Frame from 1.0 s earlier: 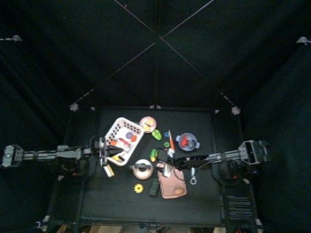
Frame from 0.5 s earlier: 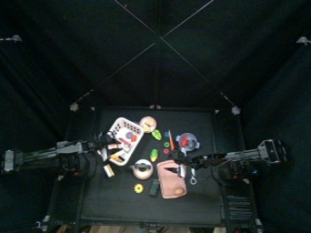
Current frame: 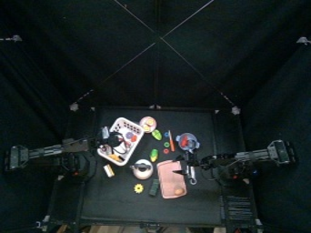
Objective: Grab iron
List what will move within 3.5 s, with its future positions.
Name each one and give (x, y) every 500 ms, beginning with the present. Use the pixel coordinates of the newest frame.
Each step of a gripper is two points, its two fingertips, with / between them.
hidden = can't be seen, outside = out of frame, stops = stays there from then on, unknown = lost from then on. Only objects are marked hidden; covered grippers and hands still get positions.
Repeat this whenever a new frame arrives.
robot's left gripper: (123, 134)/(125, 144) (124, 135)/(124, 144) (125, 135)/(125, 145) (128, 134)/(127, 142) stops

